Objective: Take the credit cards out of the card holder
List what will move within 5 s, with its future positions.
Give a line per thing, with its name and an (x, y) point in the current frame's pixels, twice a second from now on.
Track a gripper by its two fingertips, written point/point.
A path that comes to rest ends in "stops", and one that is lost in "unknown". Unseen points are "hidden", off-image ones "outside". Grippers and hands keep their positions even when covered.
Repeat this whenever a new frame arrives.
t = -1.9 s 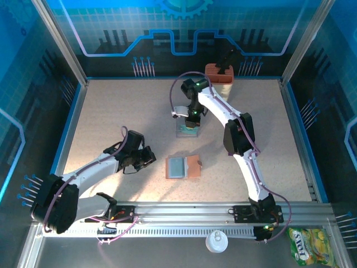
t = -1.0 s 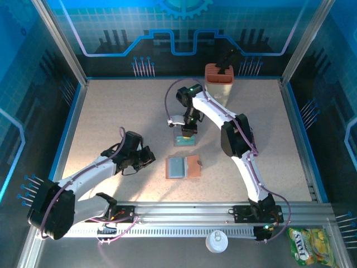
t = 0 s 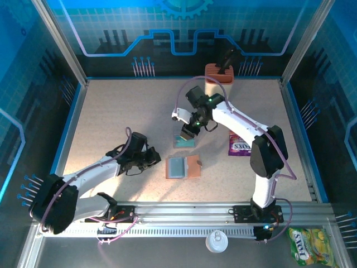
robot's left gripper: (160, 160)/(160, 160) (165, 164)/(165, 164) (166, 169)/(166, 169) (166, 170)/(166, 170) (165, 171)/(166, 171) (165, 171)/(166, 171) (165, 171)/(165, 171) (164, 171)/(164, 171) (167, 166)/(169, 166) (172, 166)/(175, 165) (174, 167)/(176, 165)
robot's right gripper: (183, 137)/(185, 132) (180, 150)/(184, 149) (177, 162)/(182, 161) (177, 164)/(183, 163) (175, 166)/(182, 166) (174, 168)/(181, 168) (176, 170)/(183, 169) (178, 170)/(185, 169) (179, 171)/(185, 170) stops

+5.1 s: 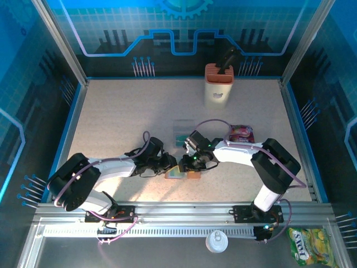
robot's left gripper: (175, 166)/(177, 165) (182, 161)/(186, 159) (188, 163)/(194, 160) (187, 161)/(193, 158) (169, 161)/(174, 158) (168, 167)/(171, 165) stops
robot's right gripper: (181, 171)/(186, 171) (189, 168)/(196, 167) (197, 166)/(204, 166) (194, 168)/(201, 167) (187, 169)/(193, 168) (181, 167)/(187, 167) (179, 167)/(185, 167) (177, 167)/(182, 167) (178, 168)/(183, 169) stops

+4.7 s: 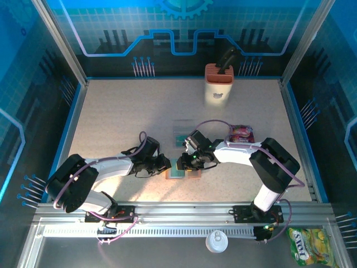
teal credit card: (177, 167) (177, 167) (178, 167) (178, 167) (180, 167) (181, 167) (181, 167) (181, 167) (182, 166) (187, 164) (189, 159)
robot's right gripper: (179, 168)/(184, 169) (181, 168)/(186, 169) (182, 167)/(187, 168) (182, 166)/(187, 166) (183, 165)/(188, 165) (182, 165)/(187, 165) (183, 167)/(187, 168) (184, 167)/(186, 167) (187, 165)/(188, 166) (190, 164)/(190, 164) (191, 158)/(192, 158)

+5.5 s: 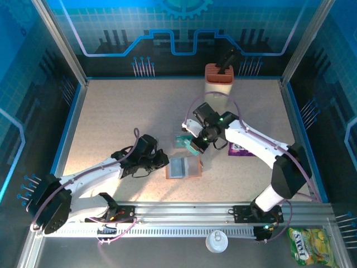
teal credit card: (191, 147) (186, 134) (185, 135) (185, 137) stops
robot's left gripper: (167, 162)/(168, 161) (161, 161)/(162, 160) (157, 162)/(159, 161) (156, 164)/(158, 162) (160, 164)/(161, 163) (164, 165)/(164, 164) (168, 167)/(168, 167) (168, 168)/(168, 168) (168, 169)/(168, 169) stops
robot's right gripper: (194, 146)/(194, 146) (188, 133)/(188, 132) (187, 131)/(187, 131) (186, 136)/(186, 135) (186, 135)/(186, 133) (186, 137)/(187, 134) (184, 147)/(185, 146) (179, 156)/(180, 156) (177, 163)/(179, 162) (176, 163)/(180, 163) (175, 167)/(179, 167)

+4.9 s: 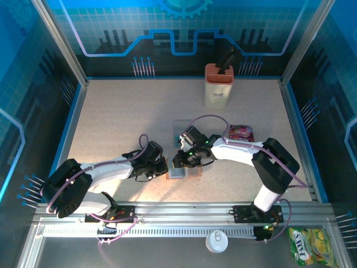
robot's left gripper: (166, 171)/(166, 171) (166, 171)/(166, 171) (166, 171)/(166, 171) (166, 171)/(166, 171) (166, 168)/(167, 167) (171, 167)/(174, 165) (173, 167)/(177, 165) (176, 167)/(179, 166) (181, 163)/(184, 162) (189, 164)/(191, 163) (193, 166)/(199, 163)
robot's right gripper: (175, 167)/(179, 167) (175, 168)/(180, 168) (176, 169)/(182, 169) (179, 169)/(184, 169) (180, 170)/(185, 170) (181, 170)/(186, 170) (182, 170)/(186, 170) (182, 170)/(187, 170) (188, 165)/(193, 165) (195, 159)/(200, 160) (199, 158)/(204, 159)

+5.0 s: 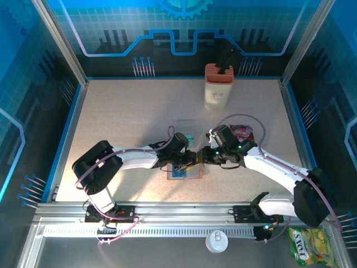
robot's left gripper: (193, 166)/(199, 163) (193, 166)/(199, 163) (193, 170)/(200, 167) (193, 170)/(200, 167) (194, 174)/(198, 172) (198, 173)/(202, 172) (194, 168)/(197, 167) (175, 165)/(176, 164) (172, 169)/(173, 168) stops
robot's right gripper: (198, 158)/(204, 159) (198, 158)/(203, 159) (198, 159)/(204, 160) (200, 155)/(206, 156) (208, 152)/(213, 153) (208, 153)/(213, 154) (202, 156)/(207, 157) (183, 161)/(187, 161) (183, 172)/(188, 172) (188, 177)/(193, 177) (186, 173)/(191, 173)

